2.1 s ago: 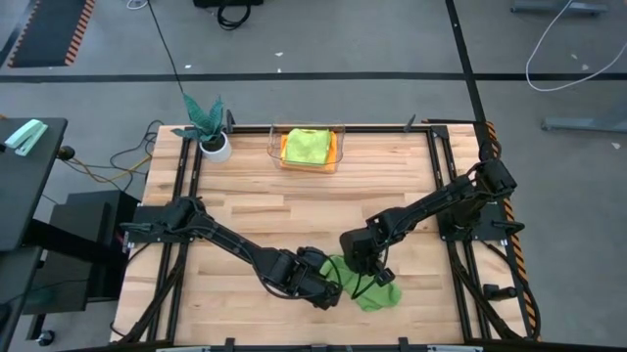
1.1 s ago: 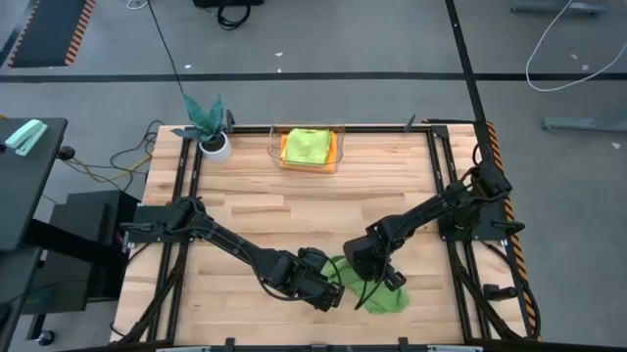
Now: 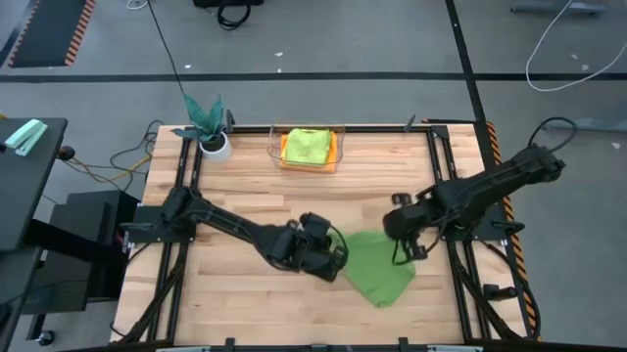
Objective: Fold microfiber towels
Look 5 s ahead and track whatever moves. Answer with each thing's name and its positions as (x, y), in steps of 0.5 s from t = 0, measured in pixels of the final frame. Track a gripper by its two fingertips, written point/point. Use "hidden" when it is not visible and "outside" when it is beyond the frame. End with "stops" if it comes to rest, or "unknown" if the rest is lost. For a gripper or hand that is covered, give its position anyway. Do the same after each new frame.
green microfiber towel: (377, 264) (367, 230) (357, 196) (356, 174) (363, 189) (370, 207) (375, 219) (380, 231) (370, 220) (360, 209) (351, 186)
robot's left gripper: (329, 236)/(329, 236) (333, 196)/(333, 196) (327, 165)/(327, 165) (308, 147)/(309, 147) (312, 172)/(312, 172) (319, 206)/(319, 206) (319, 204)/(319, 204) (313, 222)/(313, 222) (306, 228)/(307, 228) (301, 185)/(301, 185) (296, 160)/(296, 160)
robot's right gripper: (393, 236)/(393, 235) (411, 209)/(411, 209) (410, 180)/(410, 180) (416, 144)/(416, 144) (422, 169)/(422, 169) (436, 218)/(436, 218) (446, 214)/(446, 214) (440, 228)/(440, 228) (442, 235)/(442, 235) (427, 197)/(427, 197) (406, 175)/(406, 175)

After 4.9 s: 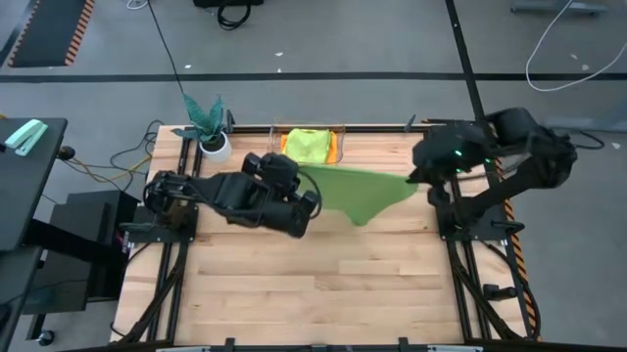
green microfiber towel: (351, 191) (350, 168) (354, 181) (345, 208) (348, 197) (344, 184) (341, 175) (342, 187) (341, 216) (342, 243) (342, 245)
robot's left gripper: (296, 165)/(297, 166) (293, 145)/(294, 145) (293, 169)/(293, 169) (286, 211)/(286, 211) (282, 180)/(282, 180) (281, 160)/(281, 160) (285, 142)/(285, 142) (283, 173)/(283, 174) (282, 220)/(282, 220) (289, 260)/(289, 260) (288, 249)/(288, 249)
robot's right gripper: (408, 182)/(408, 182) (407, 143)/(407, 143) (404, 171)/(404, 171) (396, 226)/(396, 226) (400, 170)/(400, 170) (396, 164)/(396, 164) (396, 144)/(396, 144) (396, 175)/(396, 175) (392, 236)/(392, 236) (396, 274)/(396, 274) (385, 259)/(385, 259)

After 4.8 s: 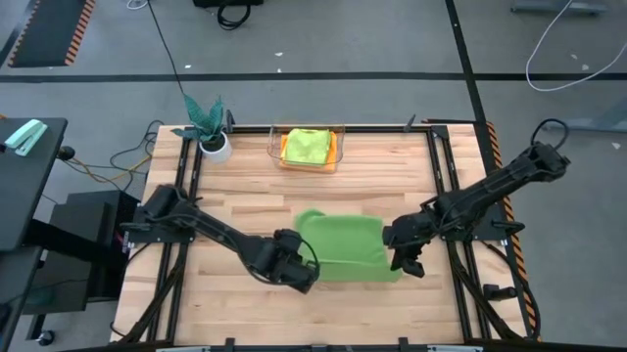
green microfiber towel: (344, 247) (340, 242) (338, 236) (336, 231) stops
robot's left gripper: (292, 263)/(292, 263) (291, 229)/(291, 229) (298, 210)/(298, 211) (290, 199)/(293, 200) (294, 204)/(300, 207) (294, 219)/(299, 221) (292, 211)/(295, 212) (325, 210)/(326, 211) (345, 176)/(346, 177) (329, 158)/(329, 158) (313, 187)/(314, 188)
robot's right gripper: (393, 270)/(393, 270) (379, 234)/(379, 234) (380, 221)/(380, 221) (379, 214)/(381, 210) (379, 207)/(383, 201) (383, 221)/(385, 217) (387, 226)/(389, 224) (384, 218)/(388, 218) stops

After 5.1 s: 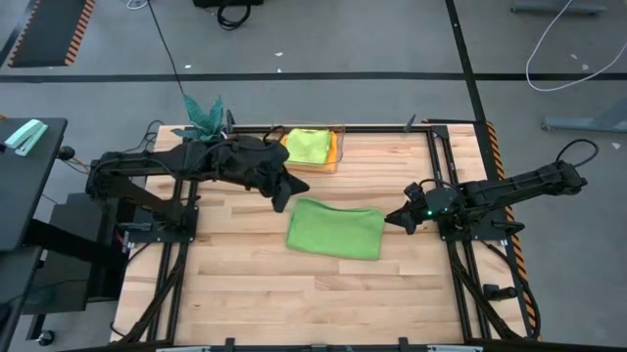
robot's left gripper: (309, 187)/(309, 188) (260, 163)/(261, 164) (268, 182)/(269, 182) (271, 202)/(272, 202) (271, 218)/(272, 218) (273, 220)/(274, 220) (274, 218)/(275, 219) (275, 218)/(275, 218) (275, 217)/(276, 217) (276, 217)/(277, 217) (279, 213)/(279, 213)
robot's right gripper: (384, 219)/(387, 216) (385, 220)/(387, 217) (384, 220)/(387, 217) (384, 224)/(387, 221) (383, 222)/(386, 219) (384, 229)/(387, 228) (383, 224)/(386, 227) (383, 228)/(388, 232) (375, 235)/(381, 238) (372, 233)/(378, 236) (370, 222)/(375, 226)

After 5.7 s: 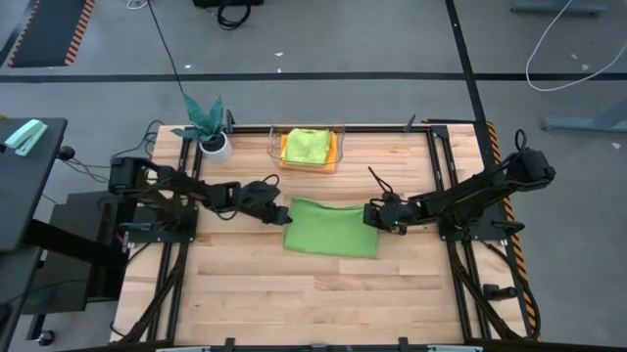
green microfiber towel: (332, 229) (332, 229) (330, 229) (328, 229) (325, 229) (314, 228) (303, 225) (295, 223) (295, 222) (302, 223) (302, 219)
robot's left gripper: (291, 221)/(292, 221) (293, 217)/(294, 218) (288, 214)/(289, 214) (286, 215)/(287, 215) (294, 218)/(295, 218) (287, 214)/(288, 215) (277, 207)/(278, 207) (276, 205)/(277, 205) (277, 204)/(279, 205) (298, 209)/(299, 209) (294, 191)/(295, 191)
robot's right gripper: (364, 221)/(369, 223) (366, 222)/(366, 223) (363, 220)/(364, 220) (356, 218)/(356, 218) (345, 213)/(345, 213) (318, 218)/(318, 218) (307, 216)/(307, 216) (298, 213)/(298, 213) (299, 210)/(299, 210) (315, 205)/(315, 205) (311, 205)/(311, 205)

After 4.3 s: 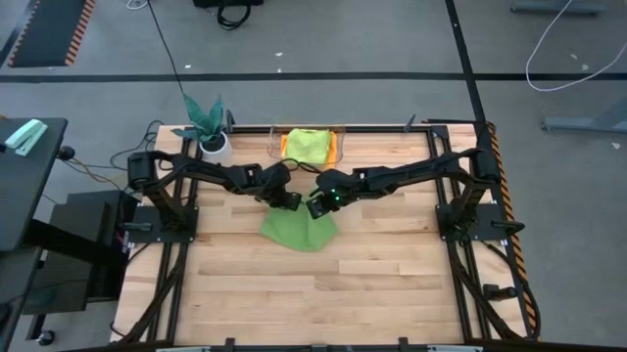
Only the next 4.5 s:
green microfiber towel: (299, 223) (305, 223) (300, 216) (294, 211) (291, 211) stops
robot's left gripper: (292, 205)/(293, 206) (298, 199)/(299, 200) (286, 181)/(287, 181) (263, 193)/(265, 194) (248, 204)/(250, 205) (245, 202)/(247, 203) (248, 200)/(250, 200) (250, 198)/(252, 199) (254, 196)/(256, 197) (255, 196)/(257, 197)
robot's right gripper: (313, 207)/(313, 207) (313, 207)/(313, 207) (309, 200)/(309, 200) (300, 198)/(300, 198) (288, 201)/(288, 201) (284, 207)/(285, 207) (282, 203)/(287, 199) (317, 202)/(321, 198) (325, 204)/(325, 204) (319, 209)/(319, 209)

